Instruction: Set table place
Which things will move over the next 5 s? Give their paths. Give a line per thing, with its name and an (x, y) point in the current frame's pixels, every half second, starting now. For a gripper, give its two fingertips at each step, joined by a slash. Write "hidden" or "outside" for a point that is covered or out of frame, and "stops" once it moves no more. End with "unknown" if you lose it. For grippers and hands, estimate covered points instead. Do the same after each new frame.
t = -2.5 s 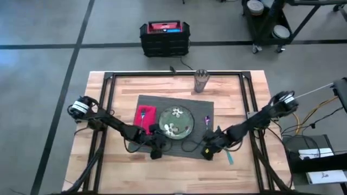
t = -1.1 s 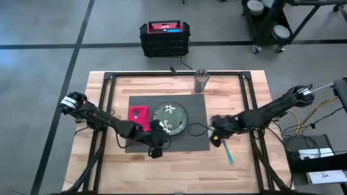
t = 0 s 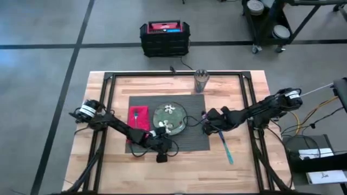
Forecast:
iridescent blue table knife: (225, 146) (225, 146) (223, 148) (217, 153) (214, 158) stops
left gripper: (169, 143)/(169, 145) (170, 143)/(170, 145) (173, 145)/(173, 147) (181, 147)/(180, 152) (193, 146)/(192, 155) (209, 145)/(208, 155) (209, 145)/(209, 155) (211, 147)/(210, 154) (211, 149)/(211, 152) stops
right gripper: (203, 120)/(204, 126) (211, 123)/(210, 130) (218, 135)/(216, 142) (216, 149)/(216, 152) (212, 151)/(213, 153) (211, 148)/(211, 151) (211, 148)/(211, 151) (211, 149)/(211, 152) stops

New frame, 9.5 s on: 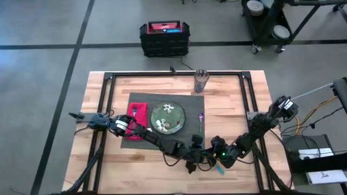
iridescent blue table knife: (210, 159) (208, 158) (204, 161) (203, 161) (204, 161) (204, 161) (204, 164) (203, 165) (202, 167) stops
left gripper: (206, 151)/(205, 153) (205, 152)/(204, 154) (204, 152)/(203, 154) (203, 154)/(202, 157) (204, 158)/(203, 160) (203, 155)/(202, 160) (205, 147)/(205, 156) (203, 151)/(203, 157) (202, 154)/(202, 158) stops

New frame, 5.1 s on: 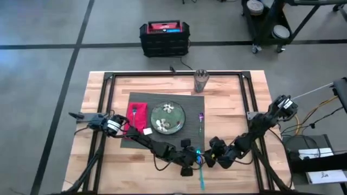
iridescent blue table knife: (201, 168) (201, 169) (201, 169) (203, 167) (201, 158) (191, 141) (188, 128) (190, 126) stops
left gripper: (201, 155)/(201, 158) (201, 156)/(201, 158) (201, 156)/(201, 158) (199, 154)/(199, 159) (189, 145)/(187, 154) (169, 135)/(166, 144) (158, 136)/(156, 144) stops
right gripper: (201, 153)/(202, 157) (200, 154)/(202, 162) (200, 156)/(201, 164) (200, 158)/(201, 163) (197, 152)/(199, 155) (190, 135)/(191, 138) (187, 122)/(188, 126) (189, 121)/(189, 125) (190, 121)/(190, 125) (190, 119)/(190, 127) (191, 126)/(190, 134)

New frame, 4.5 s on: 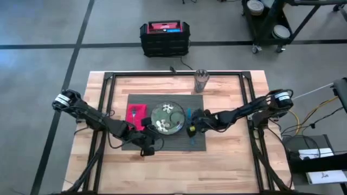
left gripper: (157, 136)/(155, 145) (157, 136)/(155, 145) (157, 136)/(155, 145) (153, 130)/(151, 137) (147, 119)/(146, 124) (140, 108)/(140, 111) (137, 105)/(137, 107) (137, 107)/(137, 108) (137, 109)/(137, 110) (136, 103)/(136, 105) (137, 101)/(137, 102)
right gripper: (190, 119)/(190, 127) (191, 126)/(190, 134) (191, 133)/(191, 140) (195, 131)/(195, 137) (200, 124)/(200, 128) (206, 117)/(206, 119) (210, 113)/(210, 114) (214, 111)/(214, 113) (218, 109)/(218, 111) stops

